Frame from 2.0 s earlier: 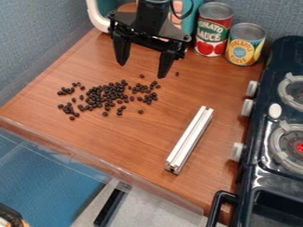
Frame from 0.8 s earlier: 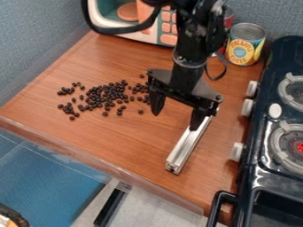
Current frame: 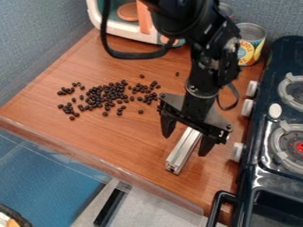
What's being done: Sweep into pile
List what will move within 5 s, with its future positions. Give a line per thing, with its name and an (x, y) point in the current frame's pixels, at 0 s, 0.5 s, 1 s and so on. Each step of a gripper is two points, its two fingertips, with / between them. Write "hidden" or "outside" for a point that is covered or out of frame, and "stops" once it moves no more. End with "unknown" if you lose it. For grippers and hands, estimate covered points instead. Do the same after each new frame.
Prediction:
silver aluminium bar: (190, 140) (176, 136) (174, 102) (130, 71) (93, 69) (75, 86) (62, 100) (40, 99) (33, 103) (37, 102) (47, 98)
black robot gripper: (166, 137)/(202, 156) (162, 141)/(182, 151) (161, 110)/(180, 116) (120, 80)/(141, 82) (84, 80)/(105, 77) (67, 97)/(86, 93) (56, 111)/(73, 107) (34, 110)/(51, 107) (26, 114)/(44, 111) (29, 112)/(47, 111) (39, 108)/(57, 107)

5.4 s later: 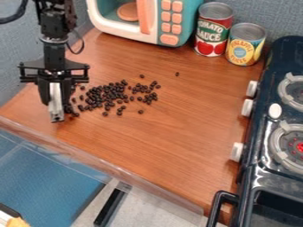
silver aluminium bar: (55, 95) (48, 88) (36, 84) (41, 92) (46, 100) (53, 103) (62, 103) (68, 102) (89, 98) (106, 101) (128, 103)
dark coffee beans: (109, 97) (109, 97) (109, 97) (109, 97) (109, 97) (110, 97) (111, 97) (113, 96) (120, 95) (130, 95) (145, 96)
black robot gripper: (46, 104)/(65, 104) (39, 96)/(57, 97) (26, 91)/(45, 93) (31, 100)/(49, 101) (35, 108)/(53, 109) (42, 111)/(61, 113) (52, 111)/(70, 114) (57, 110)/(75, 113) (80, 107)/(98, 109) (97, 109)/(115, 111) (118, 112)/(136, 113)

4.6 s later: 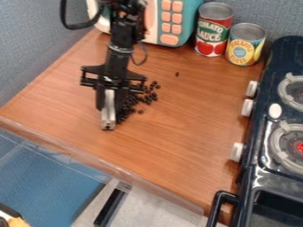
silver aluminium bar: (110, 101) (132, 104) (143, 100) (117, 86) (90, 72) (79, 72) (79, 82) (88, 85) (92, 82) (120, 83) (138, 88)
dark coffee beans: (133, 95) (148, 96) (157, 96) (157, 96) (158, 96) (158, 96) (158, 96) (158, 96) (158, 96) (160, 96) (165, 97)
black robot gripper: (100, 110)/(118, 111) (122, 113)/(140, 114) (135, 109)/(153, 110) (108, 95)/(126, 96) (80, 80)/(98, 82) (69, 79)/(86, 83) (68, 88)/(84, 93) (78, 91)/(95, 96) (82, 89)/(98, 93) (110, 90)/(127, 94) (128, 95)/(145, 99)

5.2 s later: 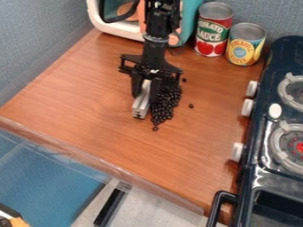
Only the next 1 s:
silver aluminium bar: (145, 91) (129, 70) (105, 88)
black robot gripper: (135, 97)/(152, 101) (119, 77)/(136, 80) (94, 96)/(113, 99)

